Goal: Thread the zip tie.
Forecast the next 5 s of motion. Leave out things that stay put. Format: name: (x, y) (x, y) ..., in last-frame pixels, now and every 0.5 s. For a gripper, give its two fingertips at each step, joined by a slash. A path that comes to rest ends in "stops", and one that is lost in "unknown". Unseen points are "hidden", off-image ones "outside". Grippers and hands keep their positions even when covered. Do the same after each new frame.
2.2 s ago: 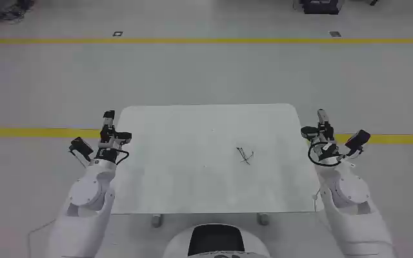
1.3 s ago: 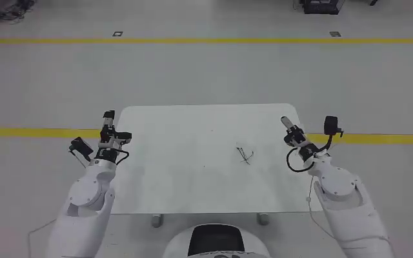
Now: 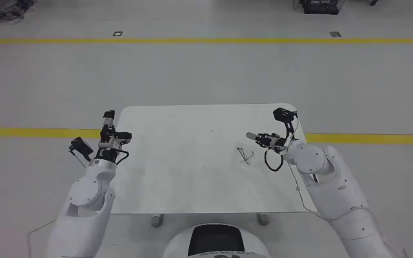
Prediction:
robot's right gripper: (246, 134)/(271, 140) (238, 138)/(269, 135) (231, 145)/(260, 139) (231, 146)/(260, 138) (228, 153)/(256, 143) (230, 153)/(258, 143) (229, 155)/(257, 145) (229, 155)/(257, 146) (230, 154)/(258, 146) (238, 153)/(252, 149) (241, 152)/(248, 150)

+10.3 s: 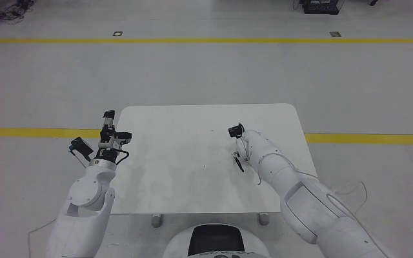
black zip tie: hidden hidden hidden hidden hidden hidden (243, 148) (244, 148) (239, 149) (229, 150) (228, 150)
robot's left gripper: (125, 134)/(110, 112) (125, 134)/(110, 112) (125, 134)/(110, 112) (125, 134)/(110, 112) (125, 134)/(110, 112) (125, 134)/(110, 112) (125, 134)/(110, 112) (125, 134)/(110, 112) (125, 134)/(110, 112) (125, 134)/(110, 112) (131, 130)/(122, 109)
robot's right gripper: (243, 154)/(247, 153) (243, 154)/(247, 153) (243, 155)/(247, 154) (243, 156)/(247, 155) (245, 155)/(245, 155) (243, 149)/(243, 149) (242, 146)/(242, 146) (244, 147)/(244, 147) (239, 146)/(239, 146) (229, 149)/(229, 149) (229, 149)/(229, 149)

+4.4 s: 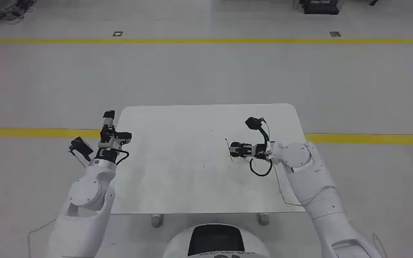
black zip tie: (229, 150) (229, 150) (228, 151) (228, 150) (230, 147) (231, 144) (231, 143) (229, 138) (226, 133) stops
robot's left gripper: (125, 134)/(110, 112) (126, 133)/(110, 111) (155, 133)/(166, 121) (180, 138)/(213, 149) (192, 139)/(228, 159) (207, 139)/(237, 173) (207, 139)/(237, 173) (218, 123)/(224, 164) (223, 131)/(223, 171) (214, 124)/(219, 162) (213, 117)/(222, 151)
robot's right gripper: (229, 149)/(229, 149) (229, 149)/(229, 149) (228, 150)/(228, 150) (227, 148)/(228, 148) (229, 148)/(229, 148) (232, 143)/(232, 143) (232, 143)/(232, 143) (229, 138)/(229, 138) (226, 130)/(226, 130) stops

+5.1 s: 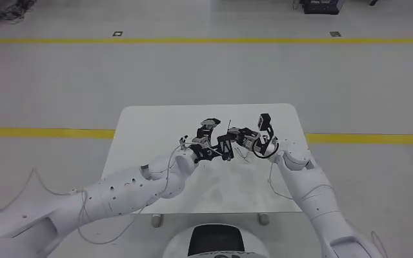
robot's left gripper: (213, 117)/(222, 151) (216, 112)/(218, 148) (220, 115)/(220, 151) (222, 119)/(221, 150) (224, 129)/(224, 143) (223, 128)/(223, 139) (224, 131)/(223, 137) (225, 133)/(224, 138) stops

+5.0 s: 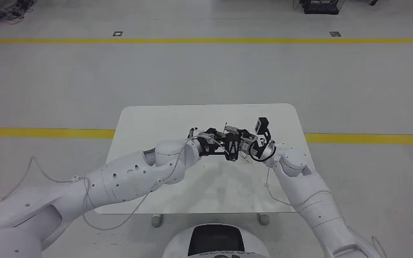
black zip tie: (223, 134) (219, 135) (211, 130) (209, 133) (209, 134) (208, 133) (208, 139) (207, 140) (212, 144) (215, 148) (217, 152)
robot's left gripper: (223, 134)/(223, 135) (218, 135)/(218, 136) (214, 129)/(214, 129) (211, 136)/(211, 136) (209, 135)/(209, 135) (205, 131)/(205, 131) (202, 137)/(202, 136) (200, 139)/(200, 139) (205, 143)/(205, 142) (208, 146)/(208, 146) (210, 151)/(210, 151)
robot's right gripper: (226, 127)/(224, 135) (239, 118)/(233, 143) (239, 118)/(233, 143) (239, 118)/(233, 143) (239, 118)/(233, 143) (239, 118)/(233, 143) (239, 118)/(233, 143) (234, 140)/(230, 156) (236, 144)/(228, 160) (238, 147)/(230, 161) (234, 150)/(228, 160)

